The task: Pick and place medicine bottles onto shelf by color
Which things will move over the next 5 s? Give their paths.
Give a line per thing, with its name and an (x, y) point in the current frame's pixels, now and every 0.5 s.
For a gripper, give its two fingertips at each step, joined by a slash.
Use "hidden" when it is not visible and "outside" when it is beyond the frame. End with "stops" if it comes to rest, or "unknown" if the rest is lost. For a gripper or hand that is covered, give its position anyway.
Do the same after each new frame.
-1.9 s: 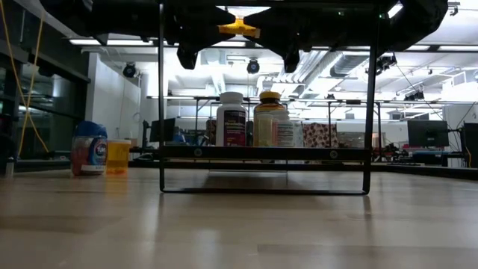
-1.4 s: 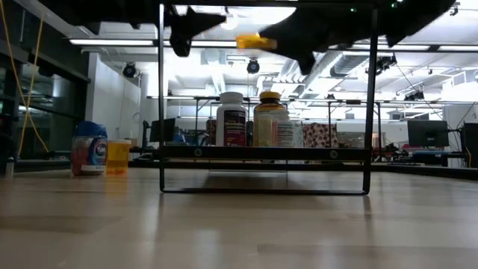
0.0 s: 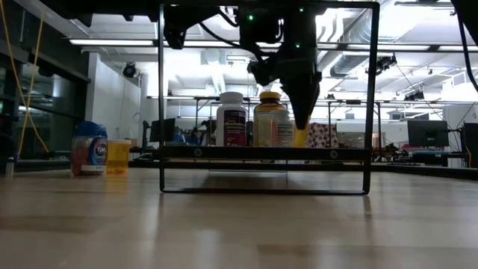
small amber pill bottle: (300, 134) (295, 134) (291, 134) stops
robot's left gripper: (220, 7)/outside (220, 8)/outside (220, 8)/outside (220, 9)/outside (216, 8)/outside (182, 16)/outside (175, 50)/(175, 35) (106, 104)/(118, 101) (88, 124)/(101, 124) (96, 123)/(110, 121) (99, 125)/(112, 123)
robot's right gripper: (301, 130)/(303, 130) (292, 132)/(295, 132) (287, 131)/(291, 133) (283, 109)/(286, 112) (313, 79)/(313, 87) (300, 29)/(298, 45) (300, 35)/(299, 51) (299, 44)/(300, 58) stops

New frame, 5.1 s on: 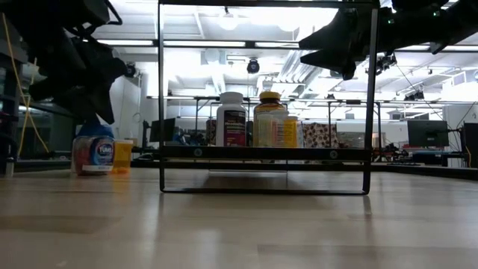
blue-capped Tums bottle: (94, 149) (94, 149) (94, 149) (94, 149) (94, 149) (95, 149) (95, 149) (120, 137) (161, 115) (208, 101) (231, 120)
robot's left gripper: (98, 126)/(111, 125) (106, 117)/(118, 117) (109, 114)/(120, 114) (107, 113)/(123, 113) (94, 123)/(113, 123) (95, 131)/(115, 129) (92, 139)/(112, 139) (98, 141)/(113, 141) (135, 108)/(146, 105) (208, 94)/(216, 89) (233, 109)/(240, 107)

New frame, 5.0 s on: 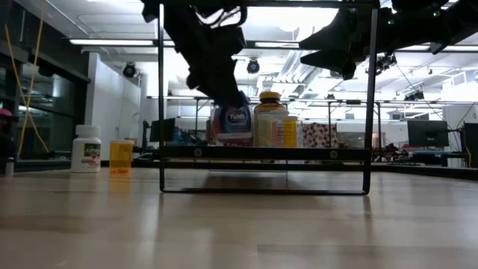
wide amber pill bottle: (121, 156) (121, 156) (121, 156) (121, 156) (121, 156) (120, 156) (119, 156) (118, 156) (125, 147) (128, 145) (128, 149)
robot's left gripper: (233, 109)/(240, 107) (234, 116)/(240, 115) (224, 89)/(233, 84) (169, 72)/(177, 63) (127, 118)/(137, 115) (121, 140)/(131, 142) (116, 147)/(125, 150) (119, 151)/(126, 154) (128, 141)/(135, 141) (129, 140)/(137, 141) (130, 146)/(137, 146)

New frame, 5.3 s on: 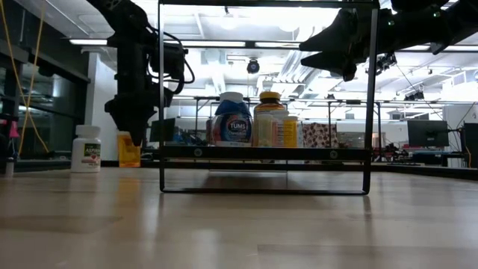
wide amber pill bottle: (128, 149) (126, 156) (126, 156) (126, 156) (126, 156) (128, 156) (133, 156) stops
robot's left gripper: (130, 145)/(137, 146) (135, 145)/(145, 146) (124, 125)/(129, 125) (126, 133)/(126, 133) (122, 134)/(122, 134) (120, 143)/(120, 143) (132, 136)/(132, 136) (149, 135)/(149, 135) (147, 144)/(147, 144) (144, 136)/(144, 136) (143, 136)/(146, 136)

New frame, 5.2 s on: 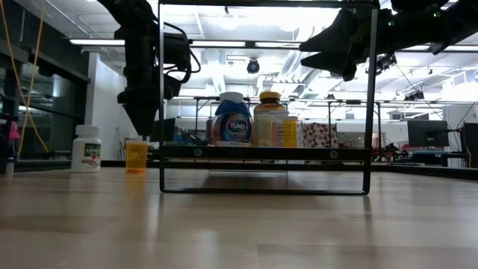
robot's left gripper: (142, 135)/(148, 136) (133, 135)/(145, 137) (131, 142)/(147, 141) (130, 148)/(147, 148) (132, 159)/(148, 159) (131, 159)/(147, 159) (131, 159)/(142, 159) (132, 159)/(142, 159) (132, 159)/(142, 159) (132, 158)/(145, 158) (144, 127)/(158, 123)

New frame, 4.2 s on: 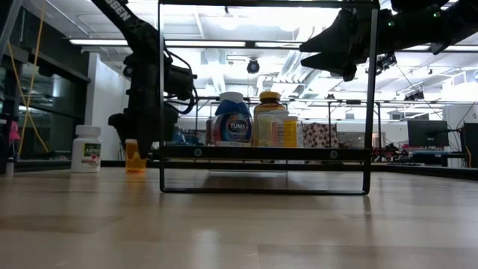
wide amber pill bottle: (136, 155) (136, 156) (136, 156) (147, 156) (152, 156) stops
robot's left gripper: (131, 159)/(143, 159) (143, 148)/(157, 146) (139, 118)/(150, 115) (122, 139)/(122, 139) (144, 130)/(144, 130) (148, 137)/(148, 137) (150, 140)/(150, 140) (145, 144)/(145, 144) (164, 131)/(164, 131) (162, 133)/(162, 133) (164, 143)/(164, 143)

